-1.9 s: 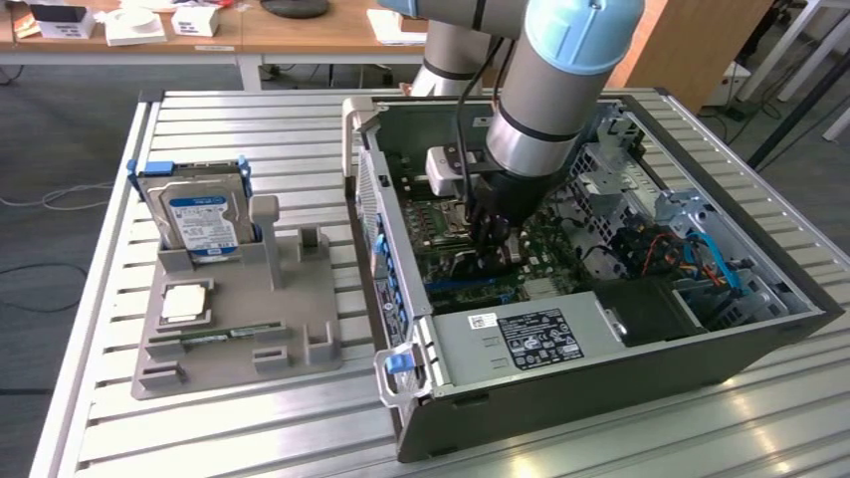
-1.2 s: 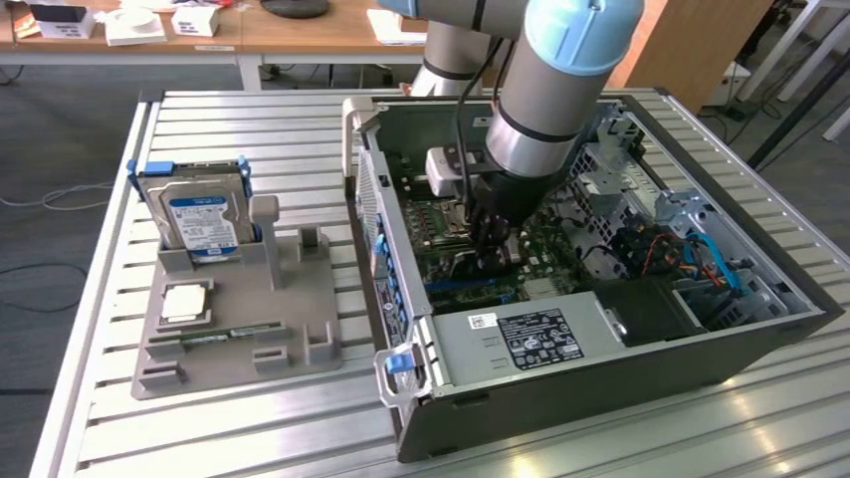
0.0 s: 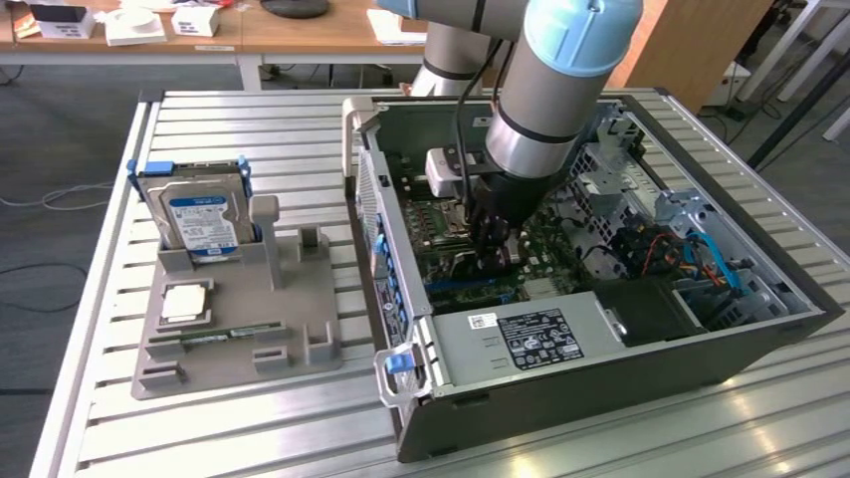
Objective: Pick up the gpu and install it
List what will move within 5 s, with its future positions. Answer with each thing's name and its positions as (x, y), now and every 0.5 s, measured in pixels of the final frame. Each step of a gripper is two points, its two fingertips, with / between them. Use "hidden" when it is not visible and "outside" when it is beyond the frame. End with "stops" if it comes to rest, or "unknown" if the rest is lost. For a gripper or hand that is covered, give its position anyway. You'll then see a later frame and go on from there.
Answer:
gripper: (472, 259)/(476, 271) (472, 259)/(476, 271) (472, 259)/(476, 271) (472, 258)/(476, 272) (471, 255)/(478, 275) (471, 253)/(478, 274) (473, 247)/(480, 268) (476, 237)/(484, 259) (479, 227)/(487, 249) (482, 220)/(490, 241) (482, 219)/(490, 241)

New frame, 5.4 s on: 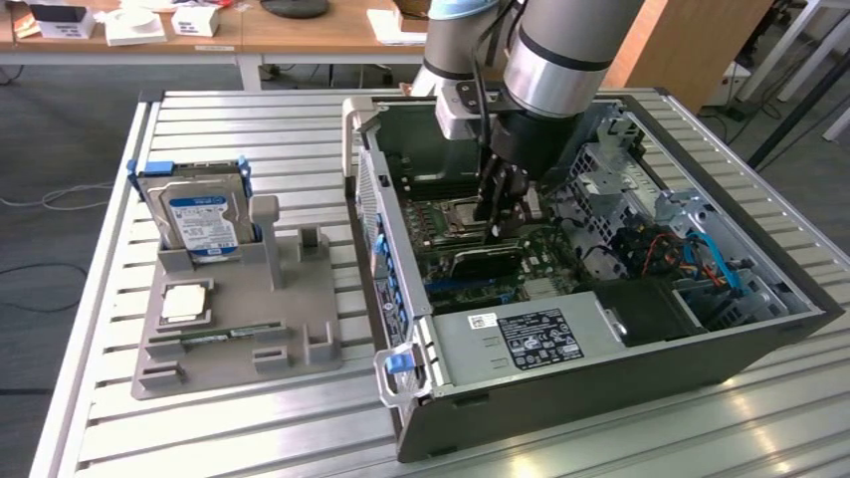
gripper: (482, 219)/(490, 241) (482, 219)/(490, 241) (483, 225)/(488, 236) (486, 230)/(486, 230) (486, 230)/(486, 230) (485, 230)/(486, 231) (485, 232)/(485, 232) (484, 233)/(485, 233) (484, 233)/(485, 233) (480, 234)/(481, 234) (472, 235)/(472, 235)

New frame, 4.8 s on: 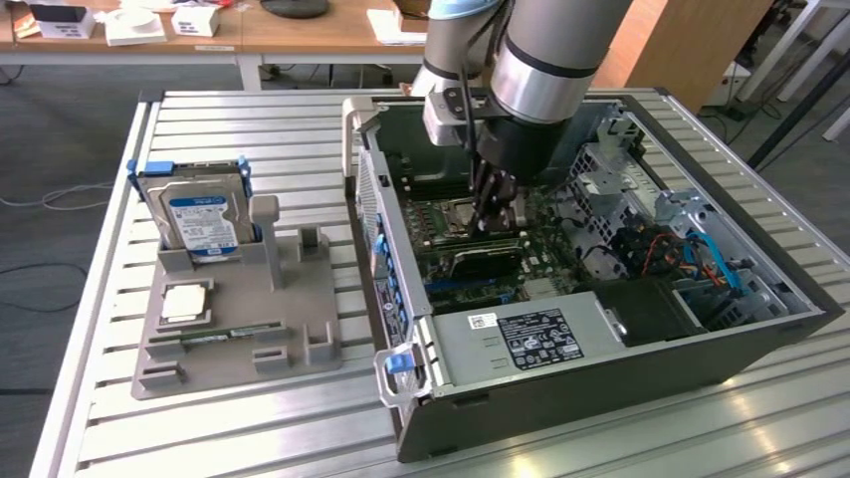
gripper: (476, 234)/(476, 235) (468, 236)/(468, 236) (461, 237)/(461, 237) (455, 238)/(455, 238) (450, 238)/(450, 239) (449, 238)/(449, 238) (448, 236)/(448, 237) (446, 237)/(447, 238) stops

